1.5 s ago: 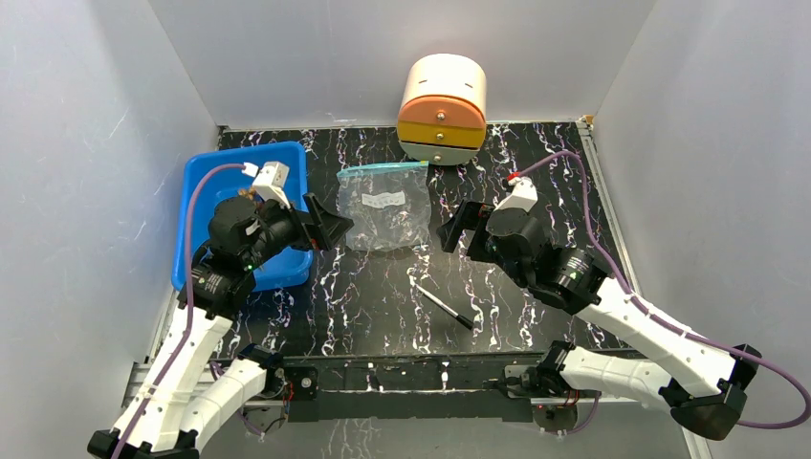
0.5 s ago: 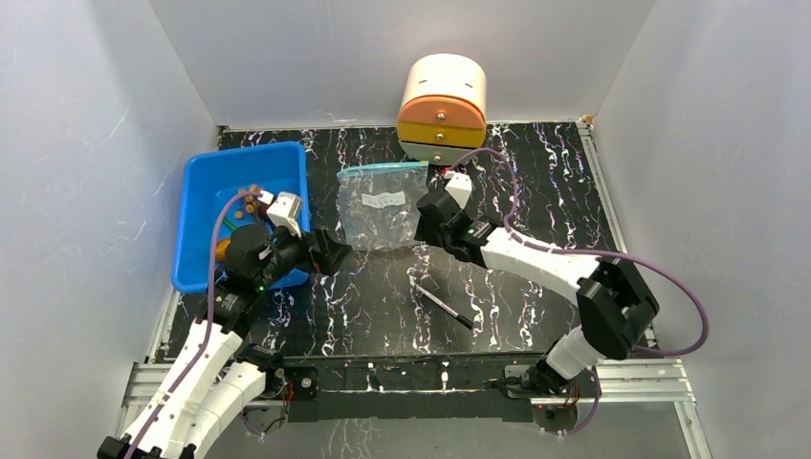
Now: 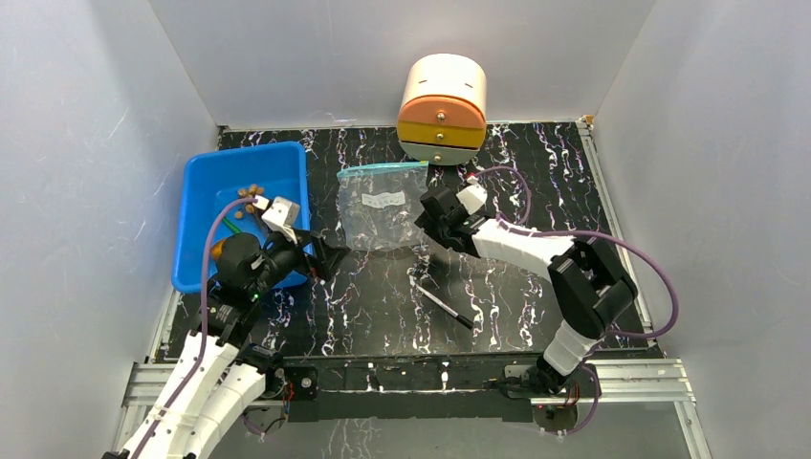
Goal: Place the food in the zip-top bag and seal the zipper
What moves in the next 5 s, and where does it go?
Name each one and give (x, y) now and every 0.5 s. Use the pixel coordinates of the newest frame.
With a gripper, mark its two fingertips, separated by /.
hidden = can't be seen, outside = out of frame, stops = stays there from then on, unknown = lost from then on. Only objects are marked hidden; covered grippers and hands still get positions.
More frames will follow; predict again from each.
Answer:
clear zip-top bag with teal zipper: (383, 205) (387, 203) (391, 201) (396, 199) (405, 196) (392, 234) (388, 245) (387, 234) (384, 226) (371, 217) (361, 221)
robot's left gripper: (319, 234)/(349, 248) (318, 235)/(348, 250) (317, 234)/(347, 250) (325, 226)/(353, 239) (331, 223)/(355, 234) (333, 232)/(355, 246) (337, 235)/(357, 250) (350, 244)/(350, 244) (351, 242)/(351, 242) (354, 226)/(354, 226) (351, 226)/(351, 226)
robot's right gripper: (421, 221)/(433, 231) (419, 229)/(420, 229) (420, 215)/(420, 215) (434, 208)/(434, 208) (445, 208)/(445, 208) (438, 241)/(438, 241) (447, 253)/(447, 253) (455, 223)/(455, 223) (460, 208)/(479, 202) (444, 215)/(478, 216) (397, 237)/(405, 238)

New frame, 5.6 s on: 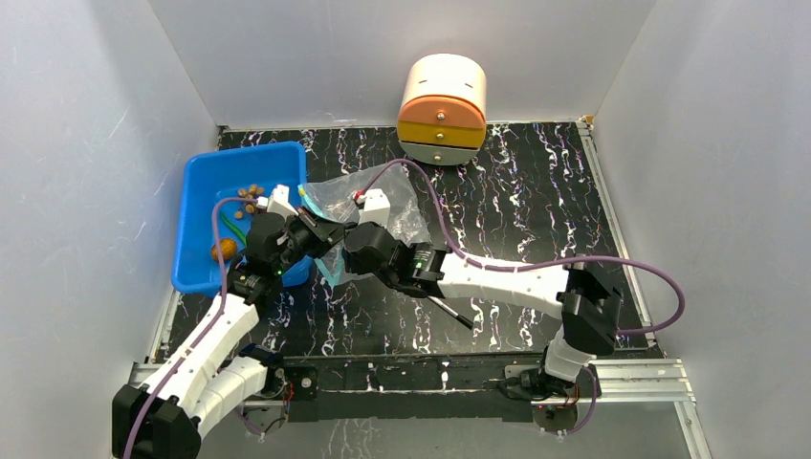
clear zip-top bag with teal zipper: (364, 224) (362, 233) (369, 234) (374, 243) (370, 248) (365, 248) (348, 237) (350, 235) (350, 233) (347, 242) (348, 243)
robot's left gripper: (351, 227)/(351, 227) (332, 229)/(347, 221) (308, 239)/(323, 235) (321, 231)/(340, 227) (325, 220)/(339, 219) (335, 220)/(335, 220) (333, 212)/(333, 212) (332, 211)/(332, 211) (327, 216)/(327, 216) (330, 217)/(330, 217) (334, 217)/(334, 217)
robot's right gripper: (345, 252)/(351, 251) (360, 253)/(360, 253) (358, 249)/(358, 249) (356, 257)/(356, 257) (353, 263)/(353, 263) (353, 264)/(355, 261) (330, 219)/(355, 214) (346, 229)/(360, 228) (366, 218)/(384, 215) (363, 211)/(377, 209) (344, 228)/(356, 227)

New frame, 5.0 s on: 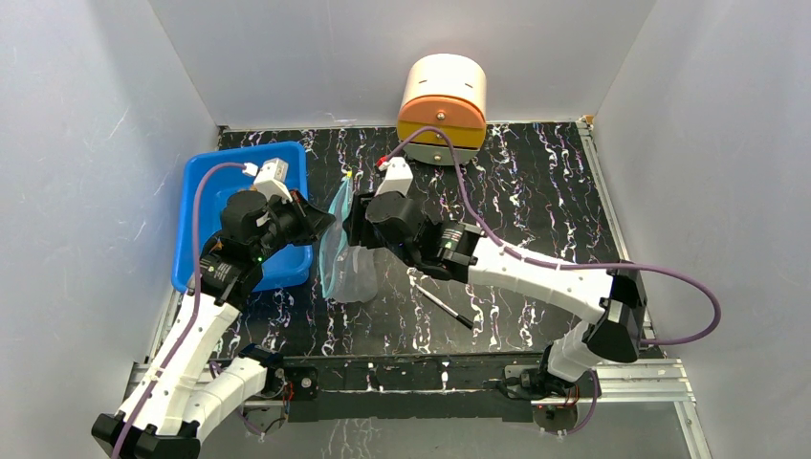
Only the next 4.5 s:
clear zip-top bag with teal zipper: (348, 243) (347, 241) (350, 237) (369, 227) (402, 212) (438, 216) (452, 229) stops
robot's left gripper: (334, 217)/(334, 217) (334, 217)/(334, 217) (332, 218)/(332, 218) (318, 222)/(332, 220) (324, 206)/(348, 205) (312, 210)/(337, 206) (267, 205)/(280, 200) (258, 214)/(275, 205) (261, 215)/(281, 205) (266, 219)/(283, 210)
robot's right gripper: (346, 224)/(362, 222) (336, 233)/(353, 231) (355, 223)/(355, 223) (375, 199)/(375, 199) (421, 188)/(421, 188) (449, 199)/(449, 199) (454, 211)/(454, 211) (449, 209)/(449, 209) stops

